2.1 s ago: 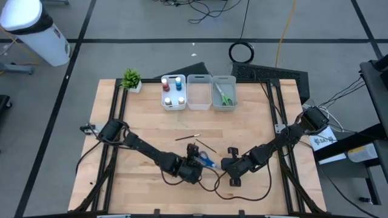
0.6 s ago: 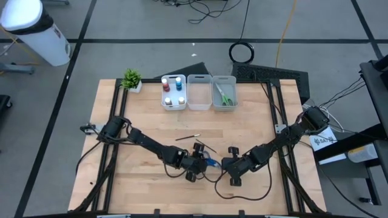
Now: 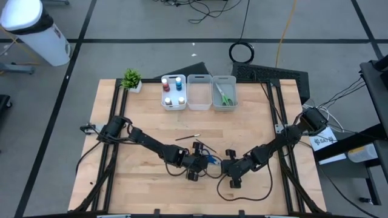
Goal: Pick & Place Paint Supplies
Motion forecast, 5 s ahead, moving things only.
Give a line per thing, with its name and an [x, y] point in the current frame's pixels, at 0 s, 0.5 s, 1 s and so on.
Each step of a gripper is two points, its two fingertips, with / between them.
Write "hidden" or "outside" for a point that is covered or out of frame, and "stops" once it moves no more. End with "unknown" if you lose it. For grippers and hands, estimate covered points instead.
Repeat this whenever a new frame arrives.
blue-handled scissors: [211, 160] [211, 159] [210, 158] [210, 158] [211, 152] [218, 114] [223, 84] [221, 86] [220, 88] stops
robot's left gripper: [201, 162]/[201, 163] [201, 162]/[201, 162] [202, 160]/[202, 160] [203, 161]/[203, 161] [203, 156]/[203, 157] [192, 133]/[192, 134] [191, 128]/[191, 128] stops
robot's right gripper: [223, 173]/[223, 173] [217, 166]/[217, 166] [211, 162]/[212, 154] [212, 164]/[212, 163] [210, 157]/[209, 156] [213, 105]/[213, 104] [219, 87]/[220, 87] [220, 92]/[220, 91] [220, 92]/[221, 90] [213, 95]/[213, 93] [205, 135]/[205, 130]

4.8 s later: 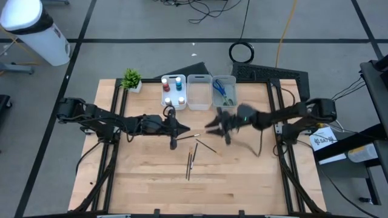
robot's left gripper: [190, 128]/[191, 129] [189, 127]/[190, 128] [188, 129]/[188, 131] [188, 129]/[188, 130] [188, 129]/[188, 130] [188, 129]/[188, 130] [188, 129]/[188, 130] [188, 129]/[188, 130] [188, 129]/[188, 130] [188, 133]/[188, 134] [194, 140]/[194, 147]
robot's right gripper: [205, 129]/[204, 125] [201, 133]/[201, 131] [208, 147]/[208, 147] [217, 153]/[217, 153] [218, 154]/[218, 154] [218, 158]/[218, 158] [218, 162]/[218, 162] [218, 155]/[218, 155] stops

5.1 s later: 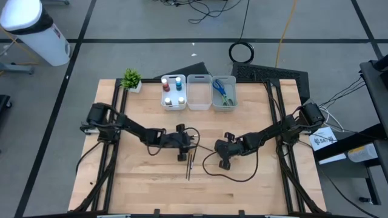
thin paintbrush with gold tip: [205, 147] [205, 148] [205, 148] [203, 133] [198, 98] [199, 93] [203, 97] stops
robot's left gripper: [195, 140]/[195, 147] [194, 143]/[194, 148] [193, 147]/[193, 148] [195, 140]/[195, 140] [191, 104]/[192, 105] [198, 96]/[198, 96] [196, 97]/[199, 98] [197, 112]/[200, 115] [186, 128]/[189, 133] [186, 130]/[189, 134] [192, 138]/[194, 142]
robot's right gripper: [220, 154]/[220, 154] [220, 154]/[220, 154] [221, 154]/[221, 154] [217, 149]/[217, 149] [219, 130]/[219, 130] [219, 130]/[219, 130] [218, 130]/[218, 130] [218, 131]/[218, 131] [211, 140]/[211, 140] [204, 142]/[204, 142] [203, 143]/[203, 143]

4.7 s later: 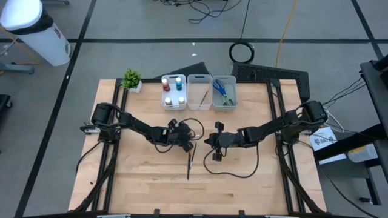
black paintbrush with silver ferrule: [188, 137] [191, 140] [194, 143] stops
black paintbrush with silver ferrule: [193, 156] [196, 157] [198, 157] [200, 158] stops
robot's left gripper: [188, 133]/[190, 137] [192, 140]/[194, 144] [193, 141]/[194, 146] [193, 141]/[194, 146] [193, 141]/[194, 146] [193, 141]/[195, 146] [193, 141]/[195, 145] [193, 141]/[195, 145] [193, 140]/[195, 145] [185, 141]/[186, 146] [184, 141]/[185, 146]

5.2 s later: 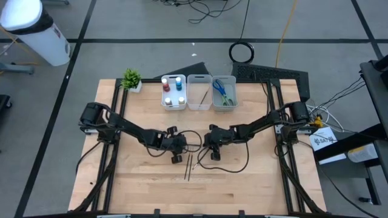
black paintbrush with silver ferrule: [196, 145] [196, 145] [196, 145] [196, 145] [196, 145] [196, 145] [196, 145] [196, 145] [196, 145] [196, 140] [195, 118]
robot's left gripper: [184, 143]/[185, 148] [184, 147]/[184, 148] [184, 148]/[184, 148] [186, 148]/[187, 148] [188, 146]/[188, 146] [188, 146]/[188, 146] [188, 146]/[188, 146] [188, 146]/[188, 146] [188, 145]/[188, 146] [188, 142]/[188, 143] [189, 136]/[190, 137]
robot's right gripper: [205, 146]/[205, 146] [205, 146]/[205, 146] [205, 144]/[205, 144] [210, 140]/[210, 140] [209, 149]/[209, 140] [204, 151]/[203, 143] [202, 148]/[202, 144] [202, 147]/[202, 146] [202, 146]/[202, 146] [202, 146]/[202, 146] [201, 119]/[201, 119]

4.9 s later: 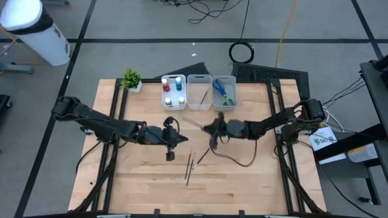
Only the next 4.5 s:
black paintbrush with silver ferrule: [193, 123] [199, 99] [204, 90] [208, 96] stops
thin paintbrush with gold tip: [188, 165] [188, 165] [188, 165] [188, 165] [188, 165] [188, 165] [187, 165] hidden hidden [186, 154]
robot's left gripper: [189, 139]/[189, 140] [190, 132]/[190, 133] [190, 132]/[190, 133] [189, 132]/[189, 133] [192, 140]/[192, 141] [192, 169]/[192, 170] [189, 180]/[189, 180] [193, 169]/[193, 170] [193, 169]/[193, 169] [194, 157]/[194, 157]
robot's right gripper: [200, 129]/[200, 129] [206, 94]/[206, 94] [205, 93]/[207, 91] [194, 114]/[195, 109] [203, 163]/[201, 156] [200, 177]/[198, 173] [198, 173]/[197, 169] [201, 172]/[200, 169] [196, 160]/[196, 159] [192, 153]/[192, 153]

